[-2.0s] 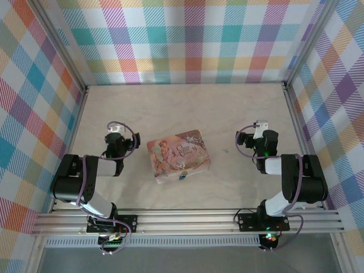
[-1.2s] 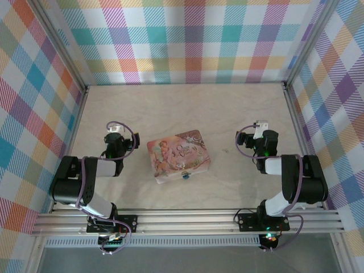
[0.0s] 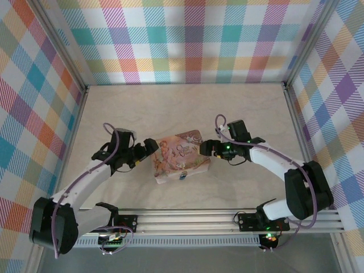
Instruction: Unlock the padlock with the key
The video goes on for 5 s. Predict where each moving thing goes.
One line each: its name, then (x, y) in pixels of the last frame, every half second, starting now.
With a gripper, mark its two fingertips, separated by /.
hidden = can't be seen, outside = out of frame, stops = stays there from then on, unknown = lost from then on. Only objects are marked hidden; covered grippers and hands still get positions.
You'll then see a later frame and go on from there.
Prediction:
pink illustrated box: (179, 156) (180, 148) (180, 140) (182, 135) (183, 133) stops
small blue padlock: (183, 176) (181, 167) (179, 157) (179, 152) (179, 150) stops
robot's left gripper: (142, 158)/(156, 147) (153, 157)/(166, 147) (156, 138)/(171, 129) (161, 123)/(176, 115) (156, 114)/(171, 107) (151, 125)/(167, 119) (148, 127)/(164, 121) (148, 128)/(164, 122) stops
robot's right gripper: (199, 151)/(213, 154) (194, 148)/(207, 152) (193, 142)/(206, 146) (195, 133)/(210, 138) (218, 136)/(233, 140) (222, 148)/(234, 150) (224, 149)/(232, 150) (226, 149)/(229, 150) (226, 149)/(227, 149) (227, 149)/(227, 149) (226, 145)/(226, 145)

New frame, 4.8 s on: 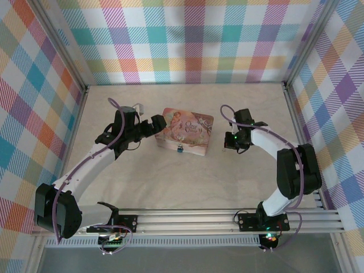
small silver key: (224, 150) hidden hidden hidden hidden (200, 121) hidden hidden hidden hidden hidden
robot's left gripper: (148, 129)/(164, 122) (152, 129)/(166, 120) (152, 129)/(166, 120) (152, 130)/(166, 120) (156, 128)/(168, 118) (166, 120)/(174, 111) (181, 110)/(187, 106) (190, 113)/(194, 110) (191, 114)/(194, 111) stops
robot's right gripper: (227, 145)/(227, 145) (224, 146)/(227, 147) (222, 151)/(226, 151) (224, 149)/(225, 149) (215, 134)/(215, 134) (204, 121)/(204, 121) (189, 111)/(189, 111) (186, 114)/(186, 114) (188, 113)/(188, 113) (191, 111)/(191, 111) (192, 112)/(192, 112)

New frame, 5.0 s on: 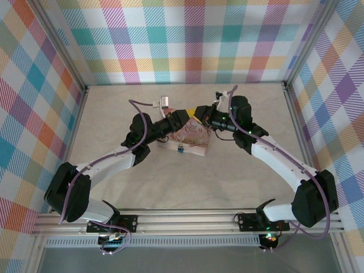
small silver key: hidden hidden (193, 111) (194, 110) hidden hidden hidden (195, 120) (190, 118) (190, 118) hidden
robot's right gripper: (192, 112)/(192, 112) (193, 114)/(193, 114) (194, 115)/(194, 115) (195, 115)/(195, 115) (198, 118)/(198, 118) (194, 122)/(194, 122) (193, 124)/(193, 124) (200, 122)/(203, 122) (190, 122)/(192, 122) stops

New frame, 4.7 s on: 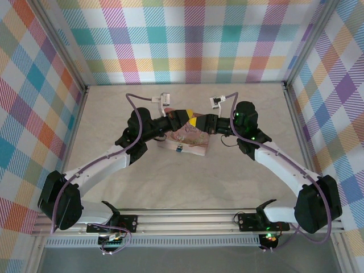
robot's left gripper: (192, 112)/(192, 112) (192, 113)/(192, 113) (171, 117)/(179, 117) (160, 153)/(172, 153) (165, 155)/(178, 157) (170, 154)/(182, 157) (173, 153)/(183, 155) (178, 151)/(187, 153) stops
robot's right gripper: (190, 121)/(191, 121) (192, 122)/(192, 122) (196, 128)/(196, 128) (191, 137)/(191, 137) stops

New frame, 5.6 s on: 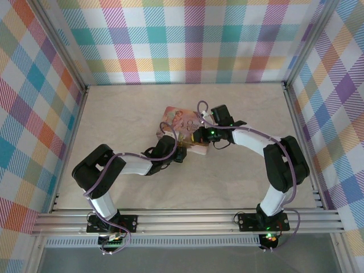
robot's right gripper: (193, 139)/(193, 139) (201, 141)/(202, 141) (199, 158)/(199, 158) (194, 155)/(194, 155) (193, 155)/(193, 155) (192, 154)/(192, 153) (191, 153)/(191, 153) (190, 152)/(191, 152) (190, 150)/(190, 150) stops

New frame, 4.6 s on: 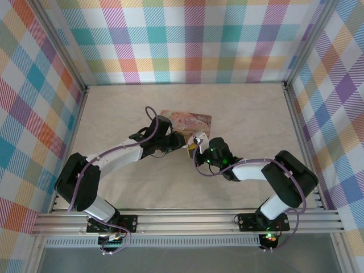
robot's left gripper: (182, 144)/(185, 143) (182, 144)/(185, 143) (182, 143)/(184, 142) (181, 141)/(183, 139) (182, 140)/(184, 139) (182, 140)/(185, 139) (184, 141)/(186, 140) (188, 150)/(190, 149) (180, 151)/(188, 146) (175, 155)/(182, 148) (180, 151)/(184, 145)
robot's right gripper: (189, 148)/(189, 148) (188, 149)/(188, 148) (187, 148)/(187, 148) (185, 145)/(185, 145) (187, 144)/(187, 144) (187, 142)/(187, 142) (188, 143)/(188, 143) (192, 153)/(192, 153) (192, 153)/(192, 153) (190, 155)/(190, 155) (189, 156)/(189, 156)

